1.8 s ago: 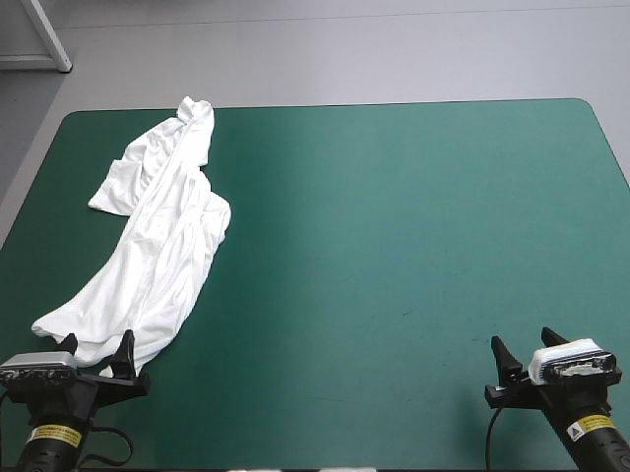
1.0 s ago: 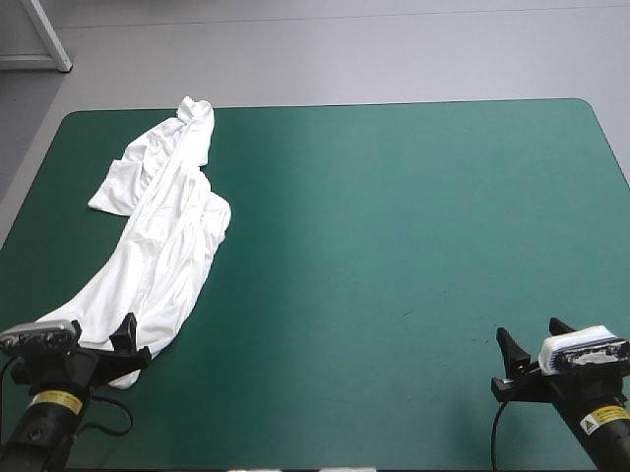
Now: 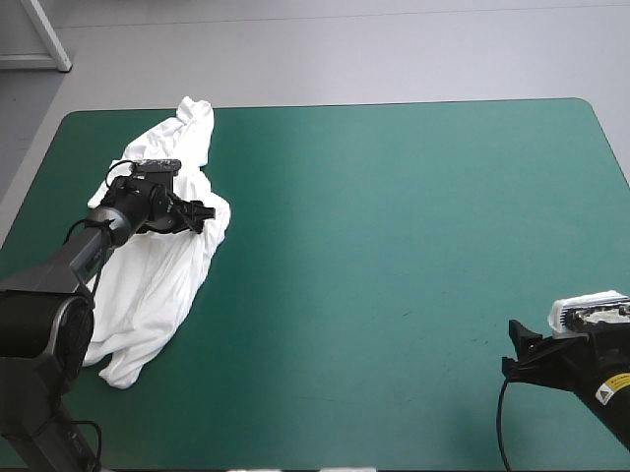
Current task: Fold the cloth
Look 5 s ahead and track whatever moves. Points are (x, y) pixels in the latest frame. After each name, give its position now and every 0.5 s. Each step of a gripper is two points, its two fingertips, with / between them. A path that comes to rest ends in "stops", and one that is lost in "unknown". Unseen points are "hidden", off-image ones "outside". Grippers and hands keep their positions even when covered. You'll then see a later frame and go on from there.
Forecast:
white T-shirt: (154, 246) (160, 239) (326, 257) (374, 298) (374, 298) (374, 298) (374, 298) (374, 298) (373, 299) (378, 273) (338, 179)
left gripper: (160, 206)/(197, 204) (190, 204)/(196, 204) (380, 278)/(383, 285) (406, 275)/(434, 347) (300, 272)/(330, 314) (215, 272)/(245, 287) (233, 285)/(248, 292) (246, 296)/(251, 298) (241, 309)/(246, 311) (212, 254)/(217, 256) outside
right gripper: (512, 321)/(567, 315) (516, 312)/(572, 308) (522, 308)/(580, 307) (524, 314)/(581, 312) (514, 307)/(569, 305) (504, 295)/(557, 293) (494, 255)/(545, 253) (475, 217)/(520, 215) (457, 205)/(473, 205) (470, 151)/(476, 151) outside

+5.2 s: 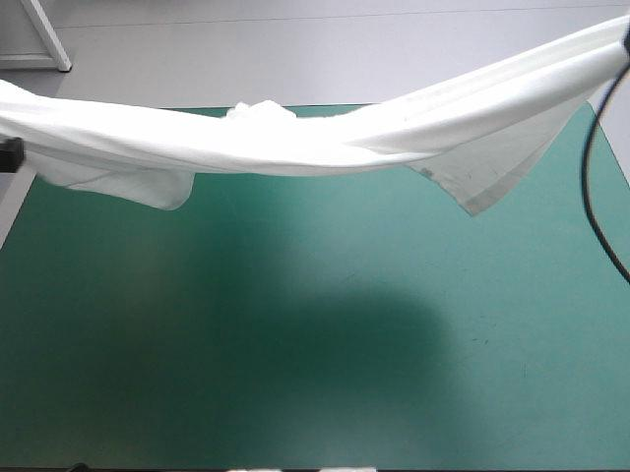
white T-shirt: (320, 143) (312, 300) (347, 300) (340, 282) stops
left gripper: outside (20, 115)/(30, 113) (181, 189)/(188, 190) (185, 154)/(201, 154) (156, 162)/(194, 166) (138, 206)/(178, 212) (141, 268)/(180, 275) (144, 329)/(182, 338) (147, 341)/(183, 347) (165, 344)/(170, 346) (165, 340)/(170, 342)
right gripper: outside outside (481, 145)/(487, 145) (449, 138)/(462, 138) (444, 132)/(482, 130) (465, 163)/(508, 161) (472, 237)/(517, 236) (479, 311)/(526, 310) (480, 319)/(526, 318) (476, 330)/(514, 330) (490, 327)/(499, 327)

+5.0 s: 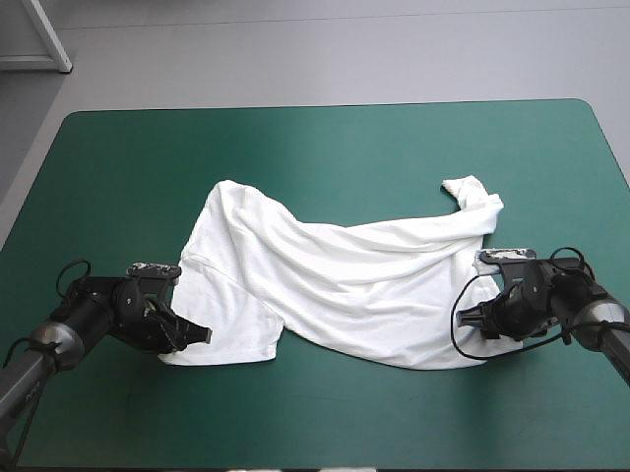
white T-shirt: (344, 283) (330, 261) (329, 248) (335, 239) (341, 231) (341, 239) (340, 250) stops
left gripper: (166, 344)/(171, 346) (150, 268)/(156, 270) (145, 197)/(151, 199) (146, 129)/(152, 130) (147, 61)/(154, 62) (191, 78)/(197, 80) (225, 111)/(243, 115) (202, 104)/(241, 111) (171, 168)/(212, 172) (151, 287)/(191, 288) (182, 317)/(212, 315)
right gripper: (489, 331)/(498, 331) (502, 258)/(509, 258) (506, 189)/(512, 189) (505, 123)/(511, 122) (504, 56)/(510, 55) (470, 82)/(476, 81) (437, 122)/(456, 123) (445, 104)/(483, 105) (470, 116)/(513, 116) (491, 169)/(537, 168) (512, 179)/(562, 178)

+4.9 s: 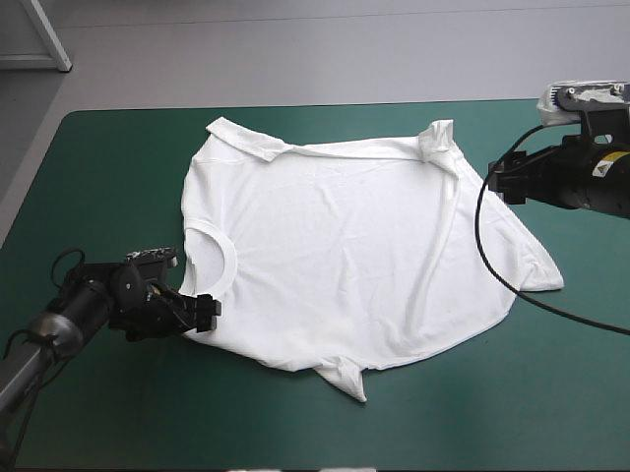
white T-shirt: (342, 250) (343, 249) (300, 254) (153, 287) (146, 288) (141, 288) (141, 288) (141, 288) (141, 288) (142, 289) (145, 292)
left gripper: (173, 320)/(210, 317) (211, 306)/(216, 308) (118, 272)/(124, 273) outside outside (43, 209)/(82, 213) (188, 302)/(227, 312) (268, 353)/(299, 368) (292, 368)/(306, 376) (299, 377)/(303, 380) (308, 384)/(312, 387)
right gripper: (511, 178)/(560, 177) (517, 183)/(568, 182) (510, 207)/(559, 205) (502, 202)/(551, 198) (481, 208)/(529, 201) (467, 211)/(514, 203) (473, 204)/(520, 200) (469, 200)/(515, 196) (438, 185)/(481, 182) (376, 174)/(413, 168) (314, 203)/(345, 195)

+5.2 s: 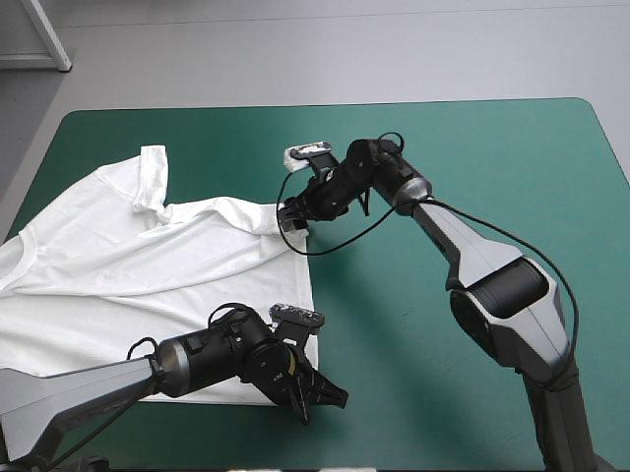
white T-shirt: (146, 293) (148, 296) (160, 287) (247, 230) (290, 147) (319, 153) (309, 179) (323, 211) (325, 235) (326, 244) (326, 246)
left gripper: (311, 387)/(315, 390) (315, 401)/(319, 404) (305, 382)/(309, 385) (249, 248)/(254, 252) (52, 71)/(62, 75) outside (48, 21)/(56, 24) (157, 59)/(164, 61) (200, 98)/(205, 100) (180, 91)/(210, 96) (165, 126)/(204, 131)
right gripper: (293, 221)/(322, 212) (297, 222)/(305, 219) (301, 173)/(306, 171) (362, 75)/(368, 72) outside outside outside (414, 43)/(420, 42) (399, 76)/(405, 75) (392, 80)/(422, 78) (419, 85)/(460, 81)

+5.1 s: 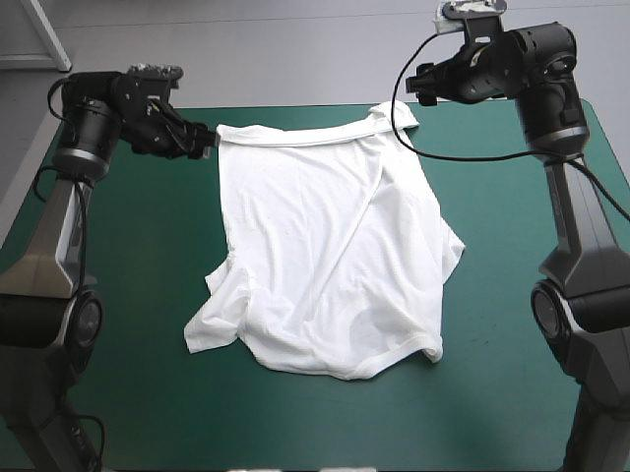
white T-shirt: (326, 246) (326, 246) (327, 246) (328, 246) (329, 229) (332, 200) (326, 189) (324, 197) (335, 226) (334, 238) (329, 244)
left gripper: (163, 134)/(203, 139) (173, 286)/(209, 292) (202, 301)/(224, 305) (231, 312)/(240, 315) (213, 265)/(219, 268) (168, 177)/(174, 180) (73, 105)/(80, 109) (34, 67)/(41, 71) (133, 80)/(140, 83) (161, 90)/(176, 94) (164, 100)/(189, 105)
right gripper: (425, 87)/(467, 82) (447, 188)/(486, 183) (447, 215)/(482, 212) (447, 240)/(479, 238) (467, 205)/(486, 204) (504, 131)/(514, 130) outside outside (523, 33)/(531, 31) (499, 53)/(514, 51) (466, 79)/(492, 78)

